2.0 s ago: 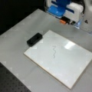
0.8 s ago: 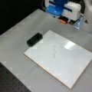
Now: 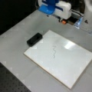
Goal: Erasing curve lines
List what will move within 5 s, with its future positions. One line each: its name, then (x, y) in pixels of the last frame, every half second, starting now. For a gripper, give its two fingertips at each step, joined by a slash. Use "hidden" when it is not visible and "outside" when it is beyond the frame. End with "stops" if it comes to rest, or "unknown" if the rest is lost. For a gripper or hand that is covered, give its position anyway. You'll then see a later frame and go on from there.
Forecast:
white robot gripper: (48, 16)/(60, 22) (41, 17)/(52, 23) (34, 23)/(44, 29) (31, 24)/(41, 31) (29, 26)/(37, 33) (28, 28)/(37, 34) (29, 30)/(37, 36) (30, 31)/(38, 38) (30, 33)/(38, 39) (31, 35)/(38, 41) (31, 37)/(38, 43)

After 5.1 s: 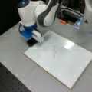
black whiteboard eraser: (35, 40) (35, 40) (35, 39) (35, 38) (37, 37) (42, 37) (47, 36) (50, 37) (52, 40) (53, 42) (54, 43)
white robot gripper: (31, 37)/(38, 43) (31, 38)/(37, 43) (32, 37)/(38, 42) (33, 36)/(38, 41) (34, 35)/(39, 40) (40, 35)/(44, 40) (46, 34)/(49, 40) (49, 35)/(51, 41) (51, 38)/(52, 43) (53, 40)/(54, 46) (53, 41)/(54, 46)

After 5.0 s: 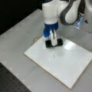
black whiteboard eraser: (54, 43) (55, 43) (56, 46) (56, 49) (55, 54) (56, 57) (58, 60) (58, 62) (54, 51) (53, 48) (44, 40)
white robot gripper: (53, 41)/(54, 46) (54, 41)/(55, 47) (55, 44)/(57, 49) (55, 47)/(57, 53) (54, 51)/(56, 57) (55, 55)/(58, 61) (57, 58)/(59, 64) (58, 59)/(59, 66) (53, 48)/(55, 54) (51, 45)/(55, 52) (42, 38)/(48, 43)

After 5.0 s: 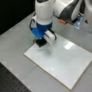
black whiteboard eraser: (44, 40) (39, 36) (37, 36) (34, 36) (32, 37) (33, 38) (34, 38) (35, 39) (35, 40) stops
white robot gripper: (42, 38)/(48, 43) (37, 34)/(43, 38) (34, 34)/(40, 38) (32, 34)/(38, 38) (30, 35)/(36, 40) (30, 36)/(36, 40) (32, 36)/(37, 41) (32, 37)/(37, 42) (31, 37)/(38, 43) (31, 36)/(38, 42) (29, 30)/(38, 37)

